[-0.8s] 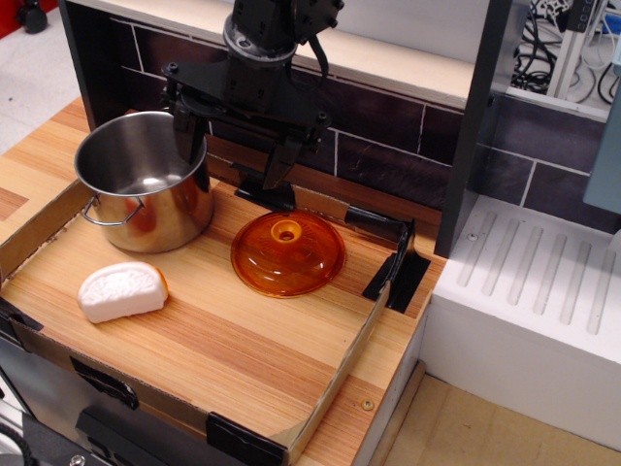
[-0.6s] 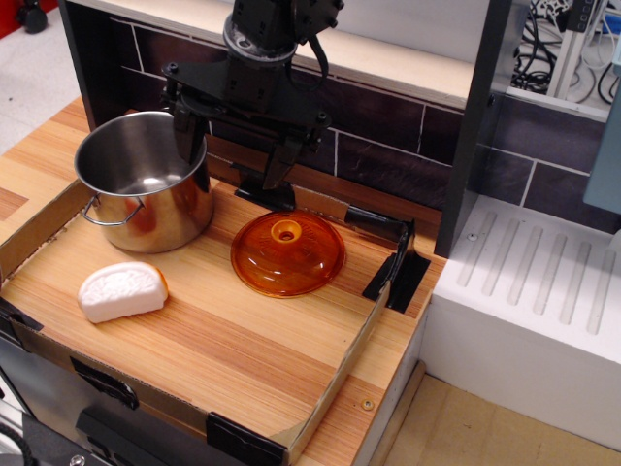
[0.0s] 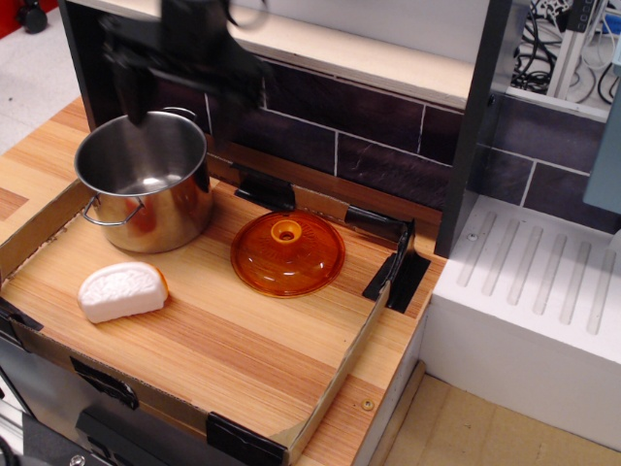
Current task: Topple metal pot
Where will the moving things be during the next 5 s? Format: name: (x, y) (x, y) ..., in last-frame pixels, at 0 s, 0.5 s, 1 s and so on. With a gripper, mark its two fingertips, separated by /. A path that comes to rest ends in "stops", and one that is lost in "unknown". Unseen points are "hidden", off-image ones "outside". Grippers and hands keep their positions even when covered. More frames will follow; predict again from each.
metal pot: (146, 182) (146, 182) (146, 182) (146, 182) (145, 178) (143, 168) (131, 147) (125, 141) (134, 153) (144, 158) (152, 175)
black robot gripper: (136, 123)/(220, 145) (92, 103)/(166, 123) (79, 126)/(144, 147) (67, 149)/(122, 171) (70, 153)/(97, 167) (78, 137)/(93, 145) (75, 104)/(91, 114) (74, 95)/(90, 106) (83, 108)/(99, 118) (105, 108)/(121, 120) (105, 125)/(154, 163)

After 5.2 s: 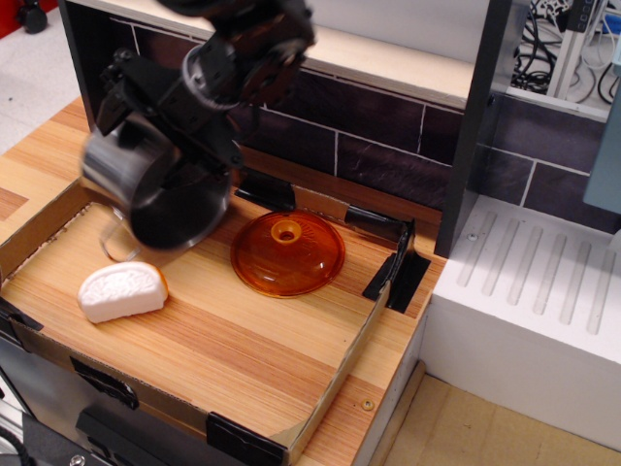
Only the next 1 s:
metal pot: (155, 183) (177, 181) (179, 179)
black robot gripper: (103, 134)/(168, 185) (112, 127)/(185, 175) (109, 81)/(186, 116)

